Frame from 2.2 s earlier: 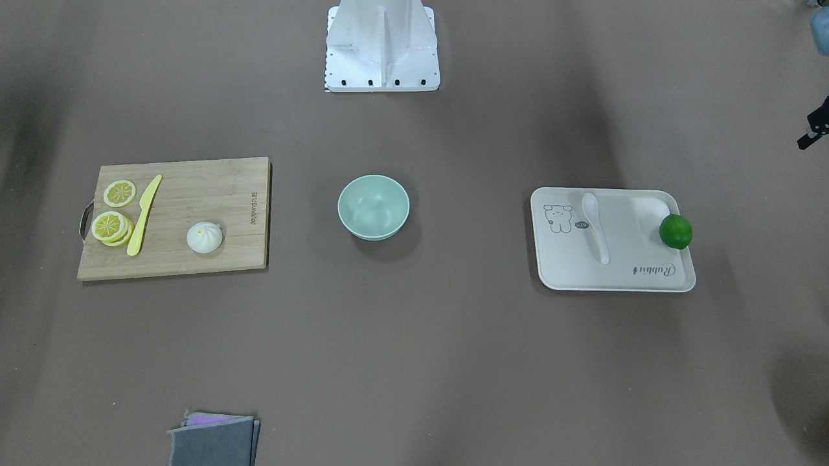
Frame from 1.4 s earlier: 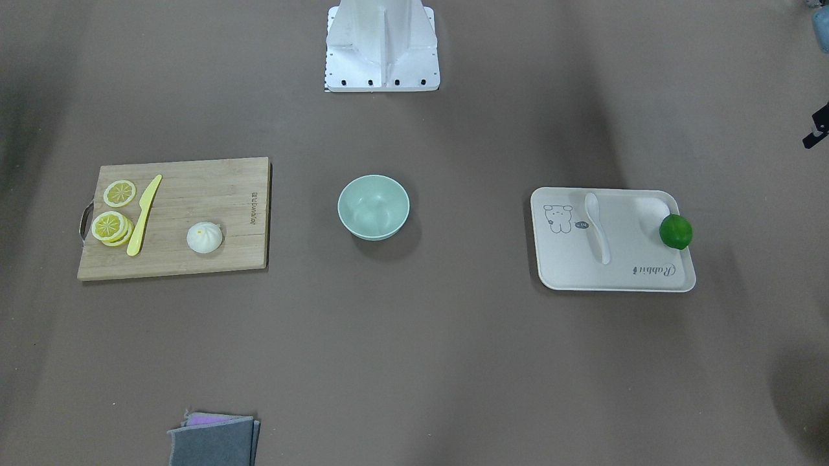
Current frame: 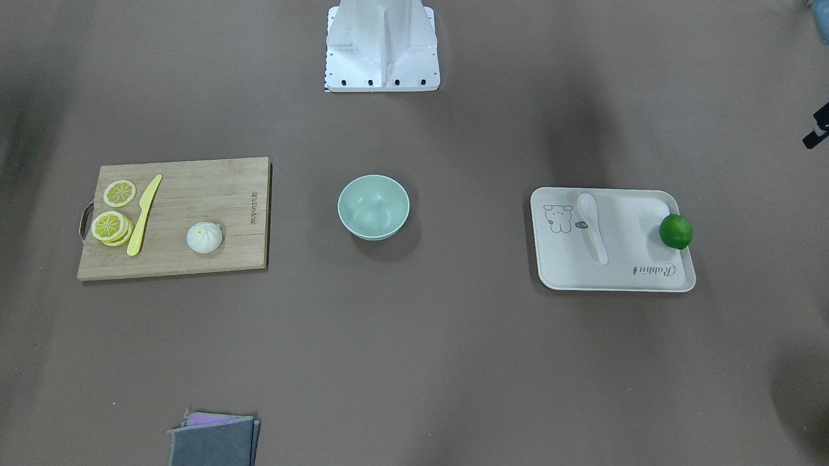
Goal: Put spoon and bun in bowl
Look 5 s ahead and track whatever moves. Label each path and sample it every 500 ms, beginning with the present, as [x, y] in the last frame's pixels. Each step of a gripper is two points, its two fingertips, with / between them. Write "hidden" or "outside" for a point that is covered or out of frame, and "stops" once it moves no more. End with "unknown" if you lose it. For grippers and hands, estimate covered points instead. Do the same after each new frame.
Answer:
white spoon: [592, 225] [592, 225] [592, 225] [592, 225] [592, 225] [592, 225] [592, 225] [592, 225] [565, 222] [507, 215] [440, 208]
robot's left gripper: outside/[804, 148] [790, 167]/[751, 159] [690, 198]/[655, 196] [625, 222]/[591, 222] [615, 233]/[586, 235] [610, 237]/[587, 238] [603, 235]/[582, 236] [599, 235]/[588, 236] [581, 239]/[573, 239] [505, 228]/[496, 227] [426, 210]/[417, 210]
robot's right gripper: outside outside [54, 199]/outside [120, 203]/[66, 218] [143, 204]/[90, 219] [153, 204]/[101, 219] [154, 204]/[102, 218] [154, 203]/[103, 218] [158, 203]/[107, 218] [185, 218]/[134, 233] [208, 229]/[162, 243]

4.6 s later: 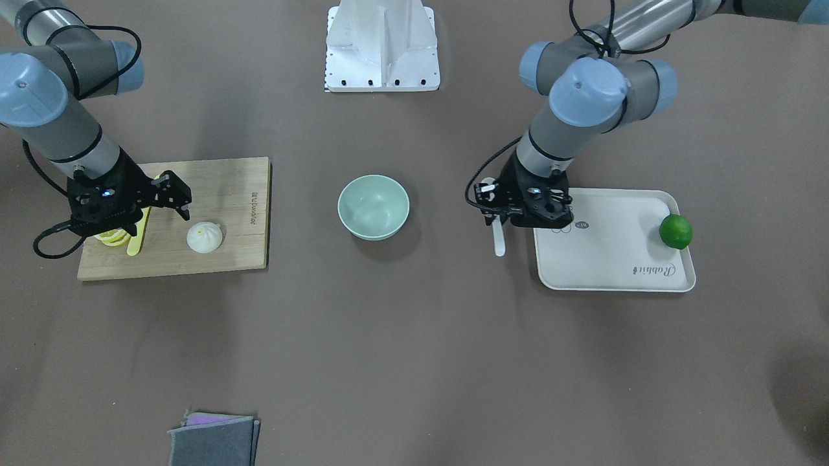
white spoon: [494, 214] [425, 206] [393, 208] [385, 215] [378, 221] stops
white bun: [205, 237] [205, 237] [208, 236] [215, 234] [228, 229] [315, 202] [367, 187] [368, 193] stops
robot's left gripper: [484, 221]/[475, 221] [417, 210]/[408, 210] [386, 215]/[377, 215] [387, 219]/[368, 219] [418, 212]/[370, 209] [545, 202]/[498, 193] [628, 208]/[581, 203] [645, 209]/[598, 206] [729, 203]/[680, 200] [810, 190]/[758, 188] [818, 181]/[776, 177]
robot's right gripper: [190, 223]/[141, 237] [212, 228]/[167, 243] [212, 229]/[179, 240] [202, 233]/[196, 235] [229, 225]/[225, 227] [327, 196]/[323, 197] [375, 181]/[367, 183] [378, 176]/[337, 186] [249, 191]/[198, 201] [86, 187]/[29, 201] outside

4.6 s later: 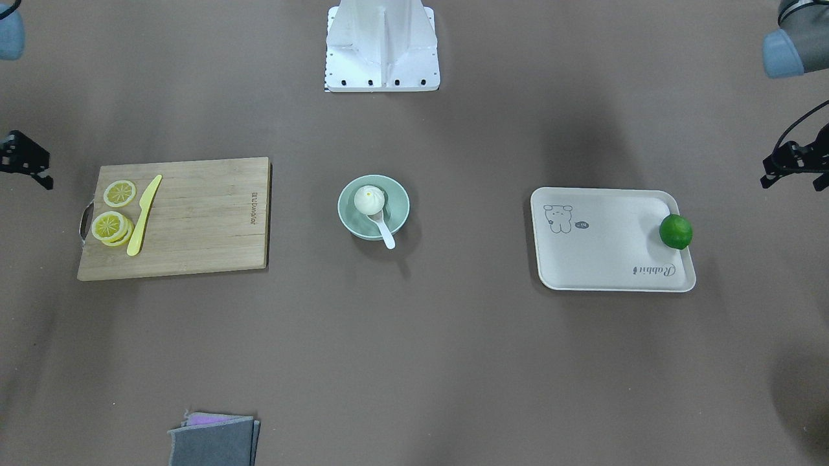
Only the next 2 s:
robot's left gripper: [815, 188]/[765, 186] [822, 179]/[780, 175] outside/[791, 172] outside/[800, 171] outside/[806, 165]
robot's right gripper: [52, 187]/outside outside outside outside outside

